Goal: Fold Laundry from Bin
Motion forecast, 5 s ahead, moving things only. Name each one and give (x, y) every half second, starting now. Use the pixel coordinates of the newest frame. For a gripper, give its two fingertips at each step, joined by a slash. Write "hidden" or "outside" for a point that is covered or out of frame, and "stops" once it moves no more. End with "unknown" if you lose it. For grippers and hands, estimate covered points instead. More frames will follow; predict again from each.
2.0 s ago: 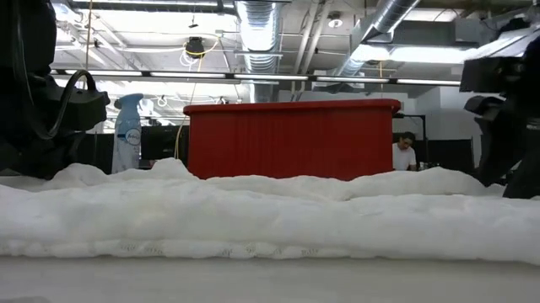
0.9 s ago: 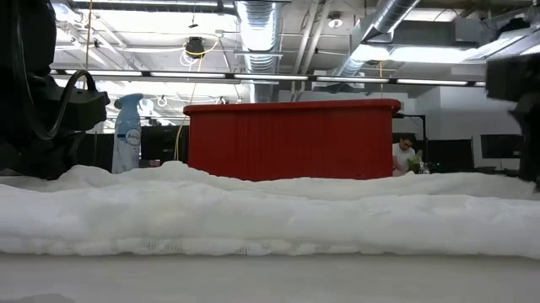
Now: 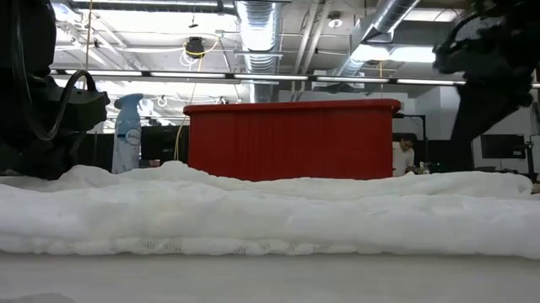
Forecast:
robot's left gripper: (77, 192)/(77, 192) (75, 194)/(75, 194) (72, 194)/(72, 194) (72, 194)/(72, 194) (73, 194)/(73, 194) (83, 193)/(83, 193) (86, 191)/(86, 191) (90, 184)/(90, 184) (87, 174)/(87, 174) stops
robot's right gripper: (454, 147)/(461, 148) (450, 196)/(456, 194) (482, 198)/(489, 193) (483, 176)/(490, 171) (348, 107)/(350, 112) (239, 97)/(246, 106) (175, 163)/(192, 169) (175, 164)/(191, 169) (171, 151)/(186, 162) (179, 158)/(196, 169) (166, 155)/(186, 168)

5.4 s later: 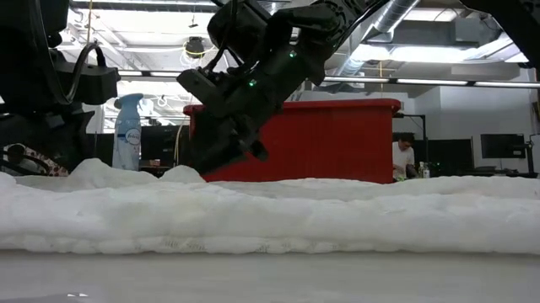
robot's left gripper: (88, 173)/(88, 173) (79, 176)/(79, 176) (85, 164)/(85, 164) (101, 140)/(101, 140) (96, 142)/(96, 142) (99, 138)/(99, 138) (97, 149)/(95, 152) (107, 148)/(106, 158) (100, 179)/(99, 188) (97, 193)/(95, 201) (93, 193)/(90, 202)
robot's right gripper: (177, 168)/(187, 174) (183, 170)/(183, 170) (183, 151)/(184, 151) (209, 154)/(209, 154) (214, 162)/(215, 162) (215, 166)/(215, 166) (219, 170)/(219, 170) (219, 171)/(221, 171) (232, 175)/(237, 175) (215, 150)/(221, 150) (217, 194)/(223, 192)

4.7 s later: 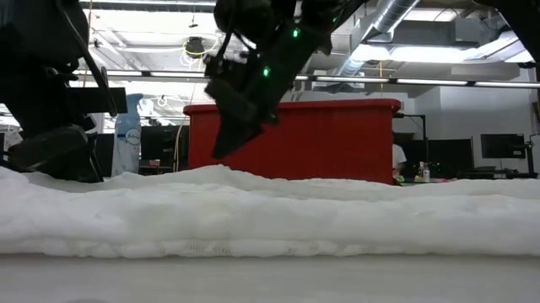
white towel: (283, 215) (283, 215) (280, 215) (280, 215) (280, 215) (280, 215) (280, 215) (282, 209) (281, 206) stops
robot's left gripper: (94, 193)/(92, 202) (90, 193)/(86, 203) (105, 166)/(101, 175) (114, 99)/(113, 93) (96, 125)/(96, 125) (86, 159)/(86, 159) (86, 191)/(86, 191) (127, 198)/(127, 198) (167, 167)/(167, 167) (176, 97)/(176, 97) (71, 10)/(71, 10)
robot's right gripper: (212, 161)/(218, 161) (218, 175)/(223, 173) (254, 137)/(257, 137) (325, 157)/(322, 158) (369, 167)/(369, 167) (401, 197)/(401, 197) (399, 196)/(399, 196) (406, 194)/(406, 193) (387, 150)/(387, 150) (415, 52)/(414, 53) (529, 18)/(524, 21)

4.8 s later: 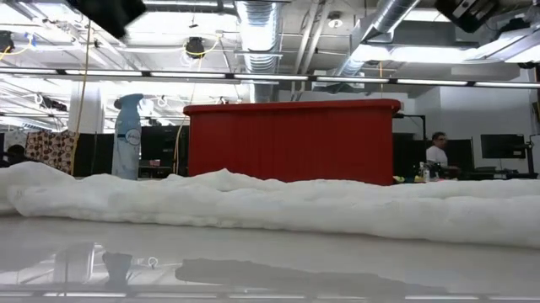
robot's left gripper: (122, 31)/(122, 31) outside outside outside outside outside outside outside outside outside outside

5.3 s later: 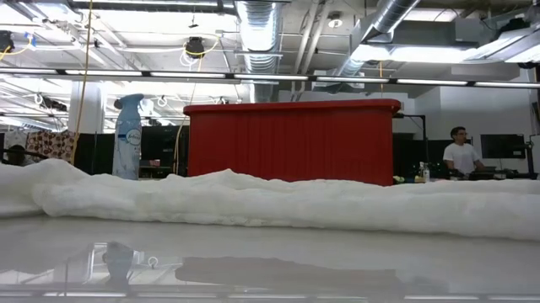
white towel: (280, 200) (280, 195) (280, 190) (281, 182) (283, 177) (285, 177) (285, 182) stops
robot's left gripper: outside outside (46, 85)/(46, 85) (109, 72)/(109, 72) (136, 93)/(136, 93) (119, 118)/(119, 118) (127, 123)/(127, 123) (141, 129)/(141, 129) (148, 130)/(148, 130) stops
robot's right gripper: outside outside outside (506, 122)/(506, 121) (460, 134)/(460, 134) (466, 146)/(465, 145) (475, 167)/(475, 166) (493, 181)/(491, 178) (491, 182)/(487, 175) (484, 177)/(474, 162) (440, 136)/(436, 132)

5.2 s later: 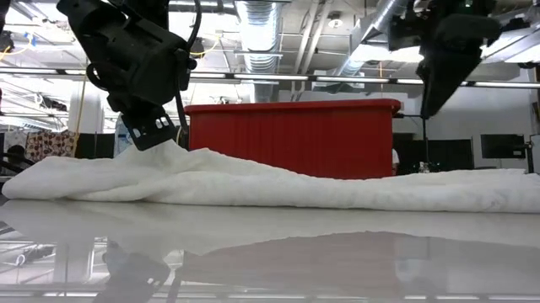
robot's left gripper: (151, 129)/(151, 129) (154, 133)/(154, 133) (153, 133)/(153, 133) (158, 131)/(158, 131) (171, 131)/(171, 131) (173, 133)/(174, 138) (156, 109)/(163, 116) (75, 159)/(82, 163) (63, 164)/(70, 169) (59, 163)/(65, 166) (65, 177)/(66, 178)
robot's right gripper: (434, 117)/(429, 120) (459, 175)/(451, 172) (453, 189)/(449, 183) (405, 163)/(404, 161) (376, 174)/(375, 172) (383, 210)/(382, 205) stops

